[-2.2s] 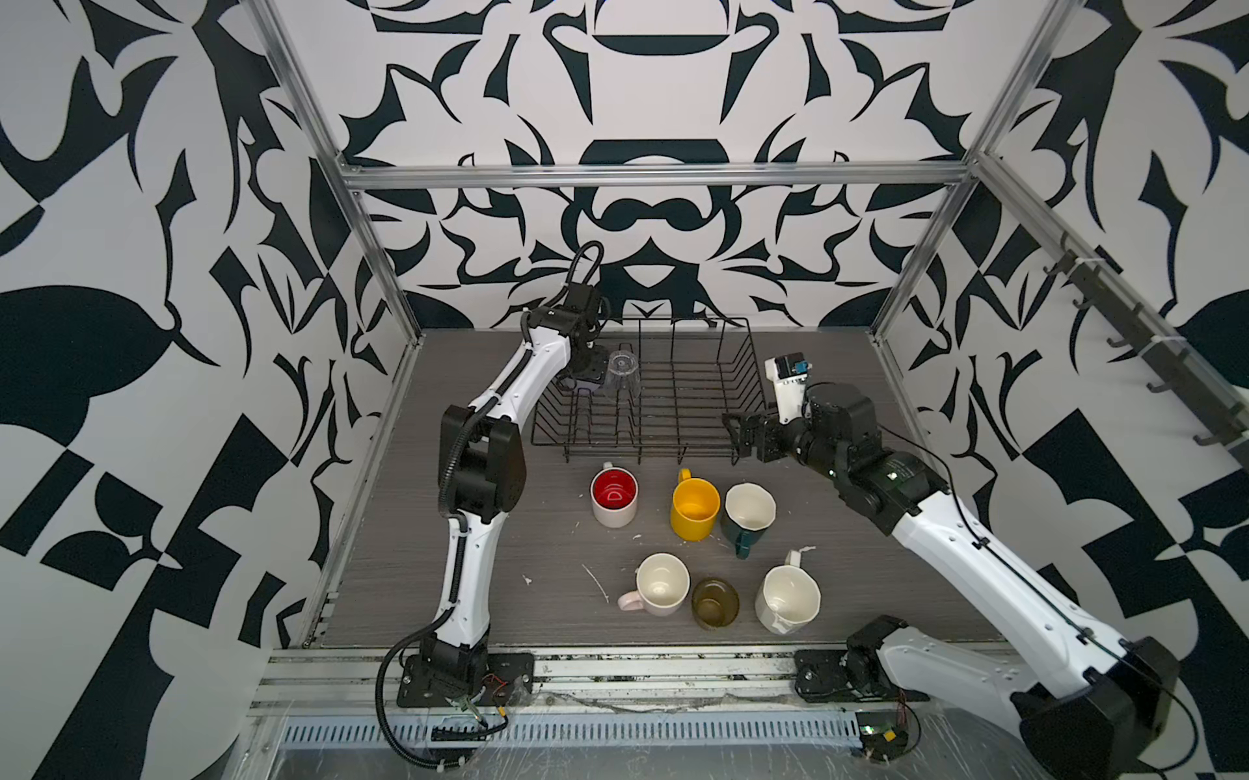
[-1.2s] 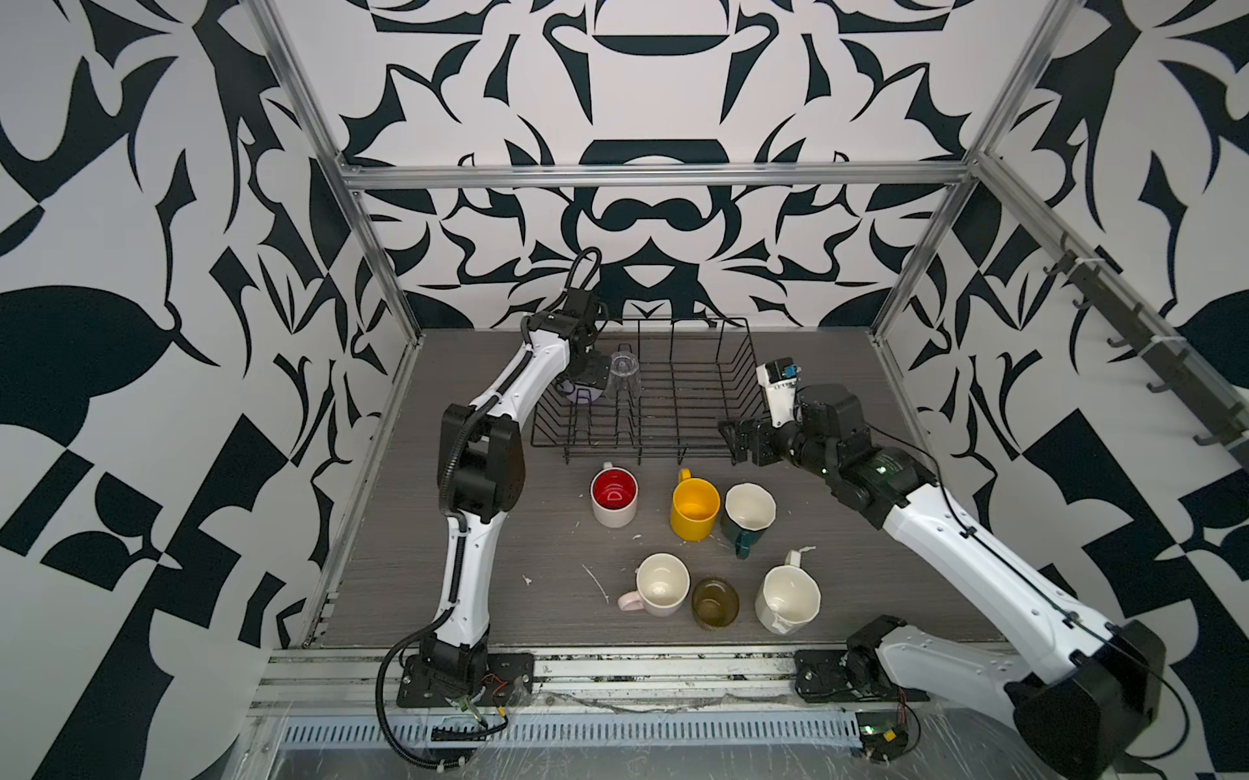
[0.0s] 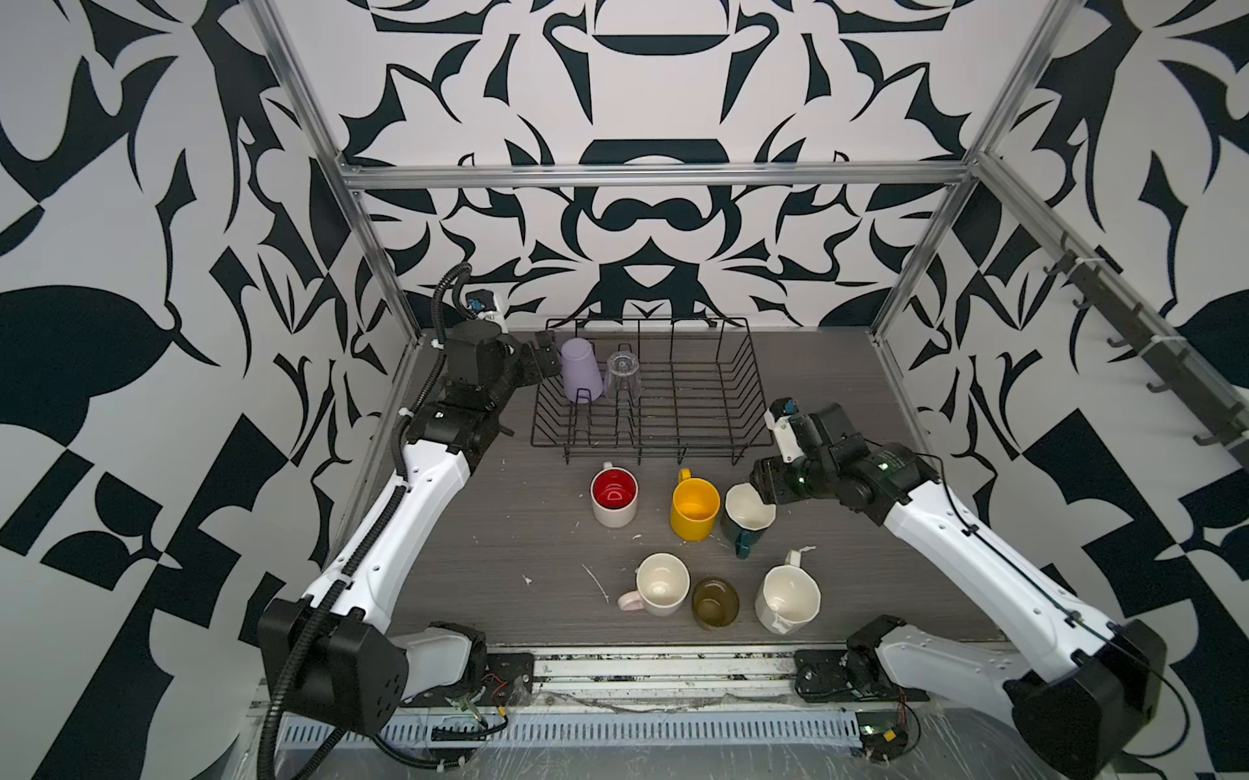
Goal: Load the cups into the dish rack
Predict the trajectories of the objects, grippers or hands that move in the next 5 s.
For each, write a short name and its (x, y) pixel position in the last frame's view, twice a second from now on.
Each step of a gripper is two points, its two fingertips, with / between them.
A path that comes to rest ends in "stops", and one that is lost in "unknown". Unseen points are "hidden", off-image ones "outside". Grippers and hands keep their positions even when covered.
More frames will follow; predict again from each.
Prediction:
teal mug with white interior: (747, 517) (747, 517) (746, 516) (743, 511) (752, 504) (733, 473) (693, 440) (659, 413) (639, 406) (628, 410) (617, 413)
left gripper: (558, 369)/(550, 343) (546, 369)/(538, 341) (543, 372)/(532, 341) (543, 372)/(531, 341) (543, 372)/(529, 341) (557, 378)/(547, 350) (577, 390)/(578, 367) (589, 397)/(586, 376) (595, 402)/(589, 381) (598, 407)/(591, 386) (601, 411)/(593, 390)
right gripper: (757, 493)/(753, 474) (759, 507)/(757, 488) (756, 506)/(757, 491) (756, 503)/(759, 495) (767, 500)/(771, 492) (752, 469)/(755, 461) (717, 436)/(718, 428) (689, 409)/(689, 402) (671, 401)/(671, 393) (657, 403)/(657, 394) (644, 406)/(644, 396)

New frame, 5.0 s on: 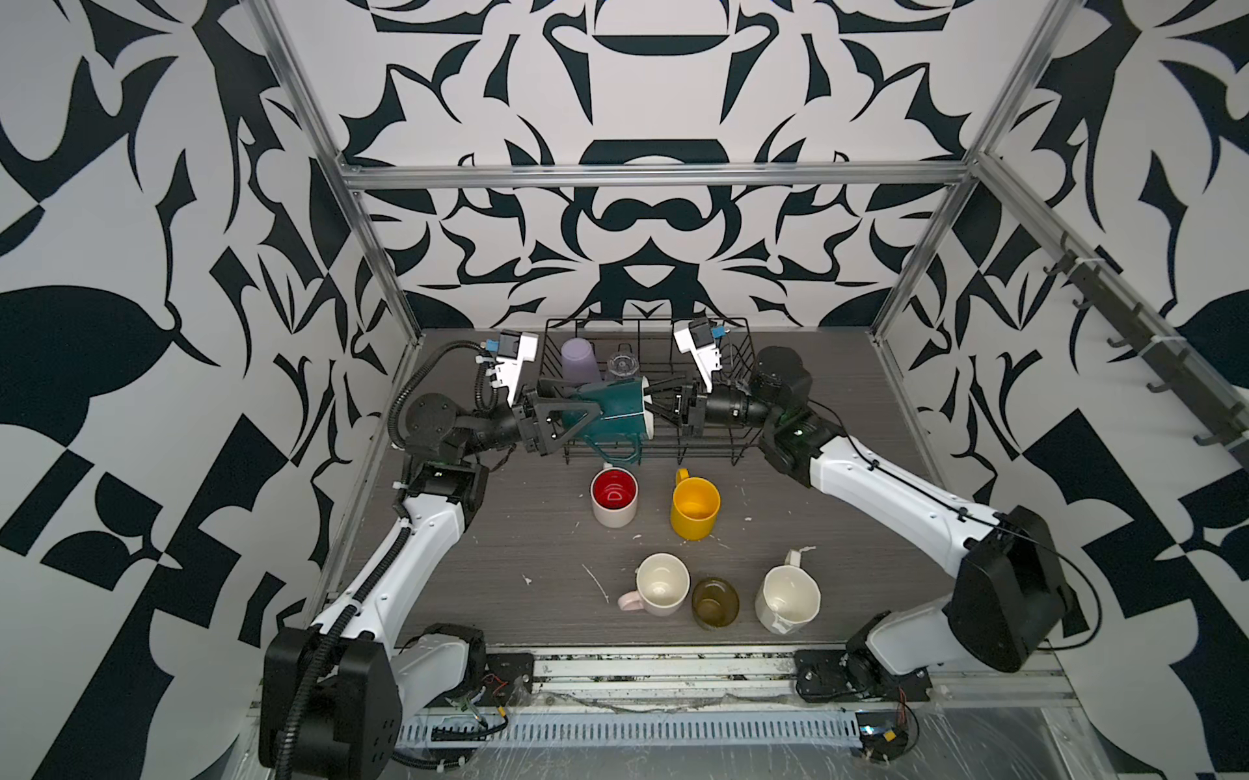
teal mug with white interior: (617, 413) (611, 416) (607, 417) (607, 413) (607, 413) (607, 413) (608, 414) (607, 404) (602, 380) (591, 379) (577, 383)
left gripper: (601, 411)/(593, 390) (605, 416)/(595, 394) (609, 421)/(595, 396) (607, 419)/(595, 398) (607, 419)/(595, 398) (608, 420)/(596, 398) (611, 419)/(599, 397) (612, 405)/(599, 386) (605, 383)/(593, 365) (595, 382)/(583, 364) (584, 384)/(572, 366)
right gripper: (644, 406)/(644, 396) (639, 409)/(639, 400) (636, 411)/(636, 402) (638, 409)/(638, 398) (640, 413)/(638, 390) (639, 415)/(637, 388) (636, 412)/(634, 384) (644, 404)/(641, 377) (675, 399)/(669, 375) (698, 408)/(691, 382) (710, 417)/(704, 392)

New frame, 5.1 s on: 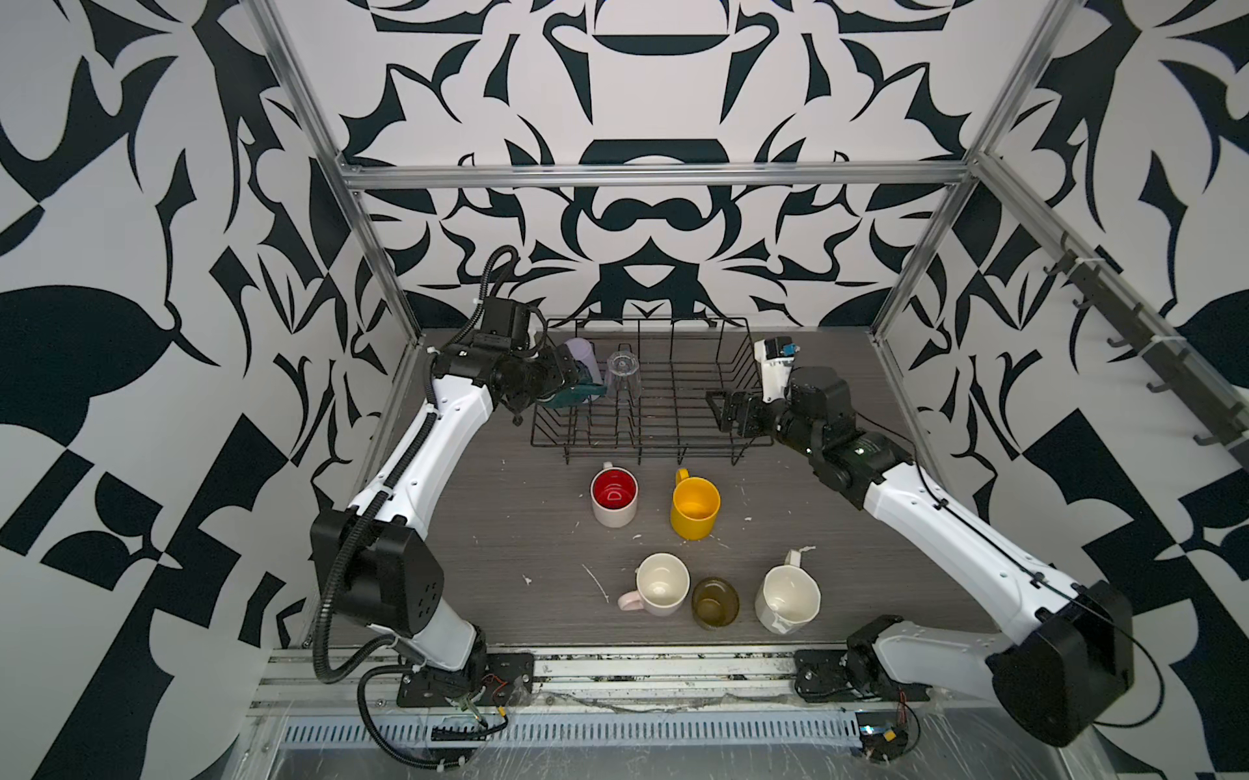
teal mug with white interior: (574, 384) (575, 397) (580, 404) (582, 409) (583, 411) stops
left gripper: (582, 384)/(570, 367) (584, 398)/(573, 380) (587, 406)/(575, 386) (587, 410)/(576, 390) (589, 411)/(576, 392) (591, 408)/(577, 388) (588, 397)/(575, 374) (565, 389)/(559, 360) (535, 400)/(531, 364) (528, 405)/(523, 367) (524, 411)/(517, 370)
right gripper: (712, 419)/(706, 394) (719, 428)/(713, 402) (720, 431)/(714, 406) (721, 432)/(715, 407) (722, 433)/(716, 408) (722, 433)/(716, 408) (724, 436)/(718, 412) (728, 450)/(720, 427) (716, 473)/(708, 452) (676, 486)/(665, 467) (652, 494)/(642, 476)

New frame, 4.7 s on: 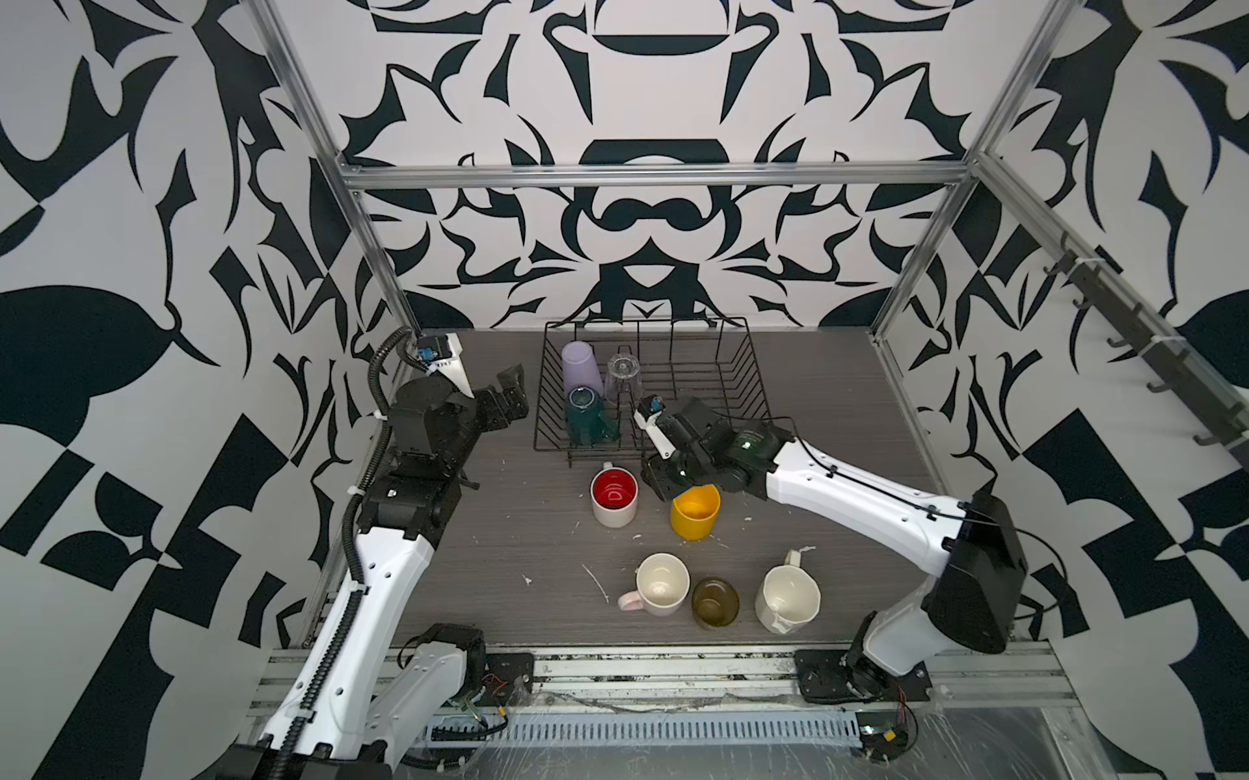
left gripper: (525, 408)/(519, 367) (523, 413)/(515, 372) (519, 417)/(513, 376) (546, 454)/(539, 425) (588, 490)/(584, 471) (607, 500)/(596, 492) (608, 499)/(598, 496) (607, 497)/(599, 497) (602, 502)/(594, 503) (597, 508)/(589, 509) (587, 483)/(581, 484)
right gripper: (656, 491)/(644, 474) (650, 495)/(640, 478) (639, 506)/(627, 489) (640, 493)/(628, 472) (668, 472)/(658, 449) (691, 463)/(681, 438) (697, 464)/(687, 439) (701, 466)/(689, 441) (700, 465)/(688, 439) (699, 464)/(687, 437) (694, 455)/(691, 429)

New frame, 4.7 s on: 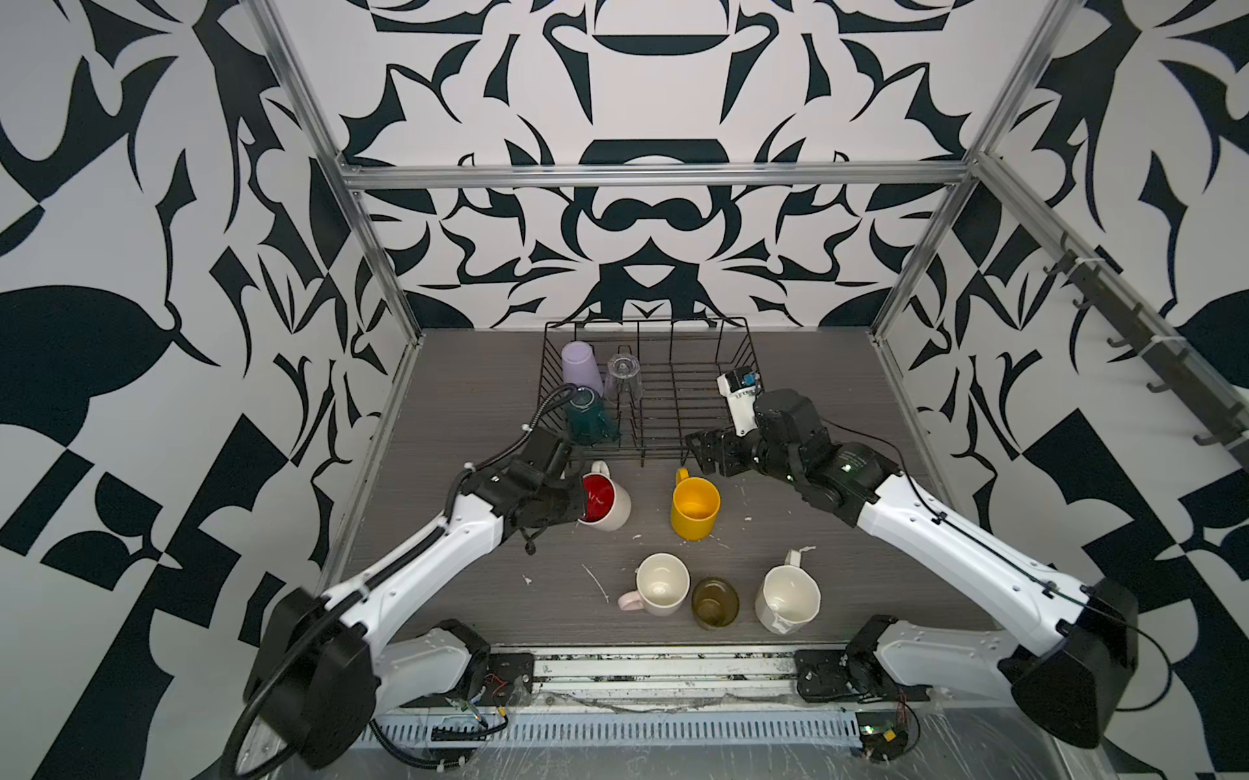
white mug with red interior: (603, 499) (605, 462) (607, 425) (618, 440) (621, 443) (622, 442) (621, 439) (619, 437) (617, 433) (621, 423) (663, 388)
left gripper: (589, 503)/(582, 507) (585, 470)/(581, 468) (582, 437)/(580, 429) (593, 450)/(591, 440) (595, 452)/(593, 443) (597, 450)/(595, 440) (595, 448)/(593, 439) (593, 447)/(591, 436) (591, 444)/(589, 431) (589, 443)/(586, 421) (597, 437)/(587, 419)
right gripper: (699, 464)/(687, 437) (691, 448)/(694, 423) (683, 433)/(701, 409) (677, 435)/(696, 401) (652, 447)/(667, 404) (624, 459)/(640, 415) (609, 463)/(626, 423) (605, 460)/(620, 425) (603, 454)/(617, 423) (603, 441)/(617, 415) (642, 398)/(652, 380)

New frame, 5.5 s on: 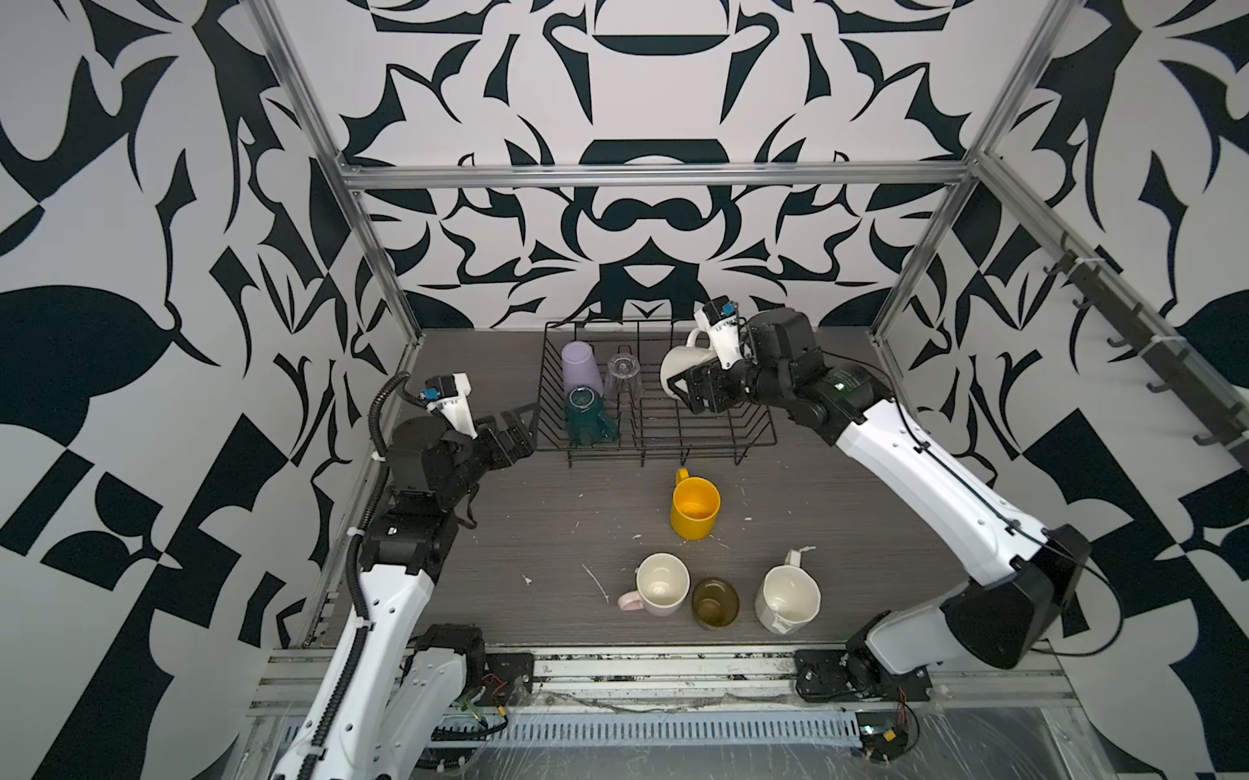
white mug with red interior: (691, 370) (710, 369) (716, 365) (720, 369) (717, 372) (714, 376) stops
left gripper: (537, 437)/(537, 406) (507, 439)/(502, 406) (509, 443)/(502, 409) (507, 445)/(500, 409) (508, 446)/(500, 410) (509, 446)/(500, 411) (509, 447)/(500, 411) (509, 447)/(500, 411) (510, 446)/(501, 411) (524, 450)/(518, 420) (566, 472)/(566, 452)
right gripper: (671, 382)/(679, 367) (689, 378)/(697, 361) (695, 376)/(701, 359) (701, 376)/(706, 359) (698, 380)/(704, 362) (695, 384)/(701, 364) (690, 381)/(696, 360) (693, 369)/(693, 349) (703, 386)/(697, 362) (716, 430)/(706, 407) (724, 443)/(712, 417)

